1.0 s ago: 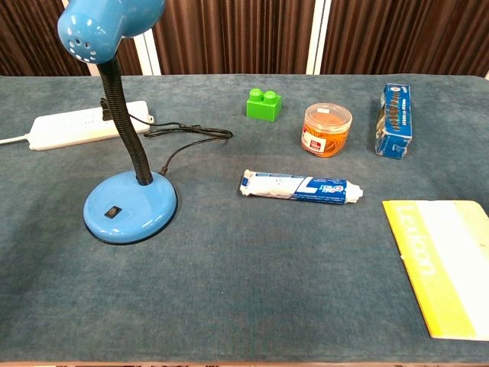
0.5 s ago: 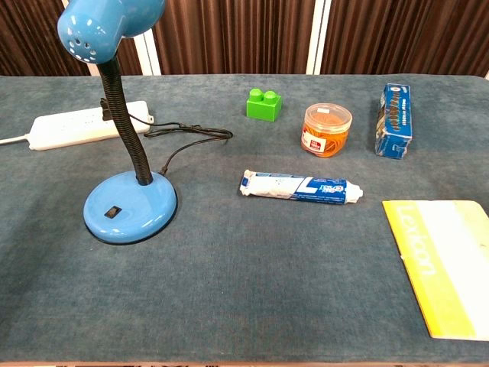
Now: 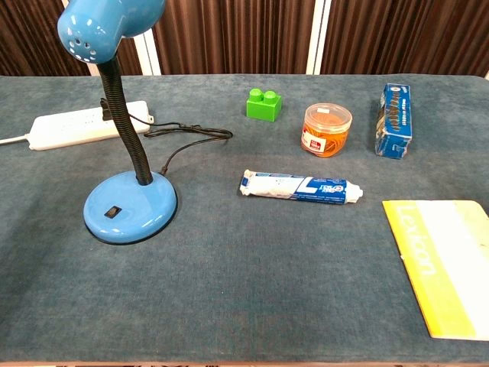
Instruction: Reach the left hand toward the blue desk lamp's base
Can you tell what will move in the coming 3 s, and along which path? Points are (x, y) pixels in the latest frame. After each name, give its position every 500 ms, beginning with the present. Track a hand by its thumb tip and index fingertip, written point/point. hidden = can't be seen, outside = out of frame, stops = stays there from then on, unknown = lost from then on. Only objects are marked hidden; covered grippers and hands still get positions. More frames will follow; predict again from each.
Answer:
left robot hand: outside outside (8, 208)/(45, 166) (43, 224)/(93, 187) (61, 237)/(110, 200) (66, 244)/(116, 208) (69, 248)/(121, 210)

